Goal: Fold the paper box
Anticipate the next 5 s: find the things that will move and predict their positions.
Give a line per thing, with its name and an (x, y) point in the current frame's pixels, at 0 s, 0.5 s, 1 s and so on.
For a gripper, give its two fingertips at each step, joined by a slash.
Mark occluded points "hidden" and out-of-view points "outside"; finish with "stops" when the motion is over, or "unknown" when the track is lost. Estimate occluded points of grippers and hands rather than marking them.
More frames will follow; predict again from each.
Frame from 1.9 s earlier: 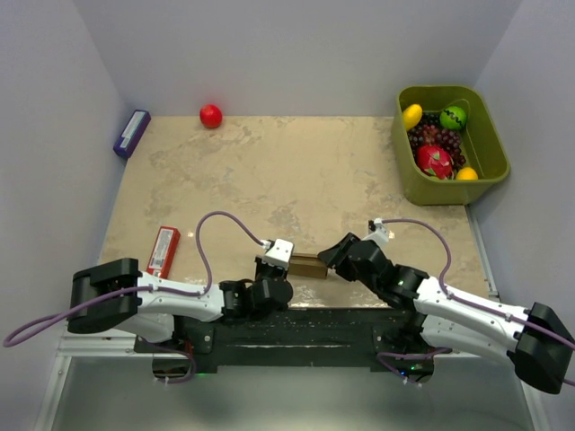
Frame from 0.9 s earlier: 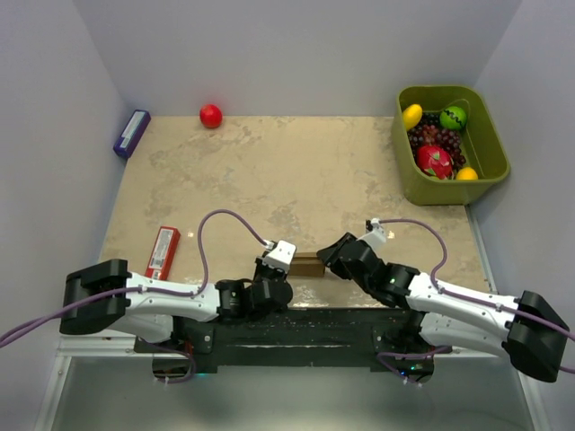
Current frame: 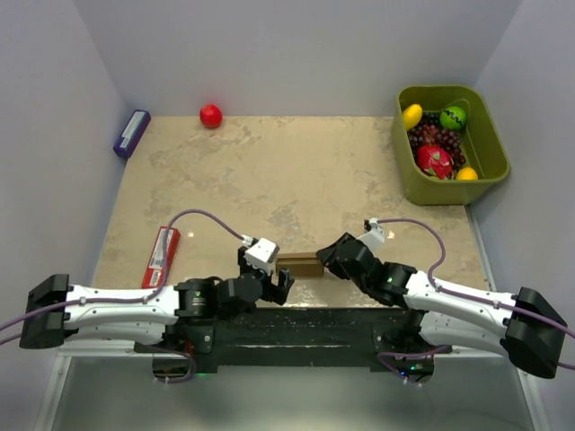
robot's left gripper: (267, 262)/(292, 276) (263, 246)/(283, 248) (266, 254)/(281, 254) (273, 256)/(281, 256) (275, 258)/(280, 258) (275, 257)/(279, 258) (279, 255)/(283, 257) stops
robot's right gripper: (319, 254)/(325, 258) (319, 254)/(325, 258) (318, 254)/(325, 258) (318, 254)/(325, 259) (318, 254)/(324, 258) (317, 254)/(324, 258) (319, 253)/(328, 258) (325, 254)/(338, 261) stops

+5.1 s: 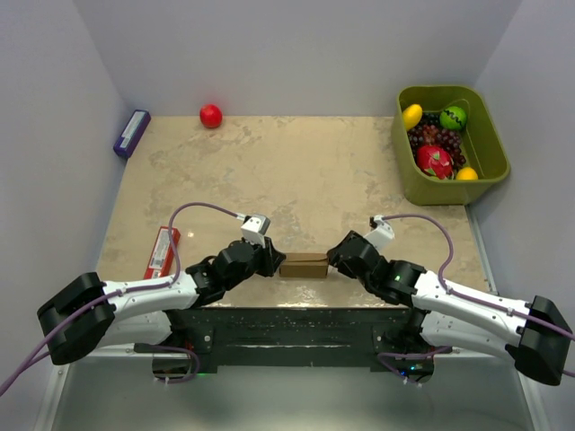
robot's right gripper: (329, 252)/(338, 257) (327, 252)/(335, 256) (327, 255)/(332, 257) (327, 257)/(328, 257) (329, 259)/(330, 260) (332, 262)/(338, 265) (331, 264)/(342, 267) (332, 261)/(343, 264) (331, 263)/(340, 265) (331, 263)/(337, 265) (329, 267)/(333, 268)

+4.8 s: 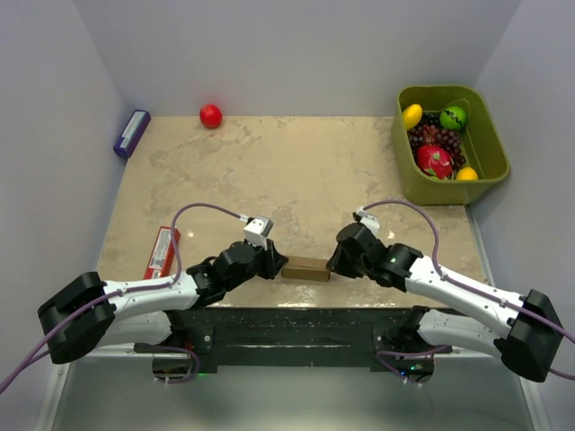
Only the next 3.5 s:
brown paper box: (306, 268) (305, 269) (304, 270) (304, 270) (304, 270) (300, 261) (295, 254) (292, 265)
robot's left gripper: (282, 258)/(285, 260) (282, 259)/(285, 260) (270, 254)/(287, 260) (265, 247)/(286, 251) (269, 264)/(285, 267) (277, 262)/(285, 264) (265, 242)/(285, 251) (252, 241)/(276, 250)
robot's right gripper: (329, 265)/(334, 267) (329, 268)/(332, 269) (323, 265)/(337, 269) (321, 258)/(337, 263) (318, 263)/(329, 266) (317, 258)/(324, 260) (306, 243)/(318, 244) (307, 239)/(330, 239)

